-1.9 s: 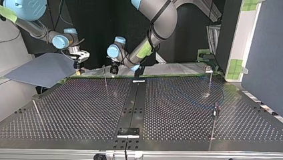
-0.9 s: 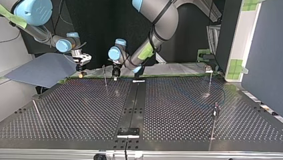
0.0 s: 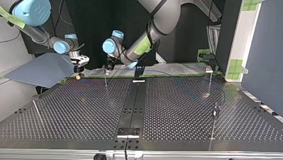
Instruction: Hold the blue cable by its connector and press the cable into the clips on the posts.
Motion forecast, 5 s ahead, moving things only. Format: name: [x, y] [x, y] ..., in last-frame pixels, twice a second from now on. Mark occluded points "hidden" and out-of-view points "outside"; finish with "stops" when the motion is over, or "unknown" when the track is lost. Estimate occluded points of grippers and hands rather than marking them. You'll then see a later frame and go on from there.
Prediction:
robot's left gripper: [109, 73] [115, 67] [106, 61] [106, 61] [105, 63] [107, 62] [109, 60] [104, 59] [105, 64] [111, 67] [114, 66]

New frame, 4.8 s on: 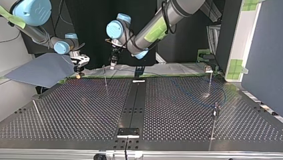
blue cable: [175, 84] [175, 84] [175, 84] [175, 84] [175, 84] [175, 84] [175, 84] [173, 85] [171, 86] stops
robot's left gripper: [113, 66] [116, 65] [120, 61] [125, 54] [132, 48] [139, 40] [145, 35] [151, 30] [156, 22] stops
robot's right gripper: [81, 75] [81, 75] [81, 75] [81, 75] [82, 75] [81, 76] [81, 75] [77, 77] [72, 82] [70, 85] [70, 85]

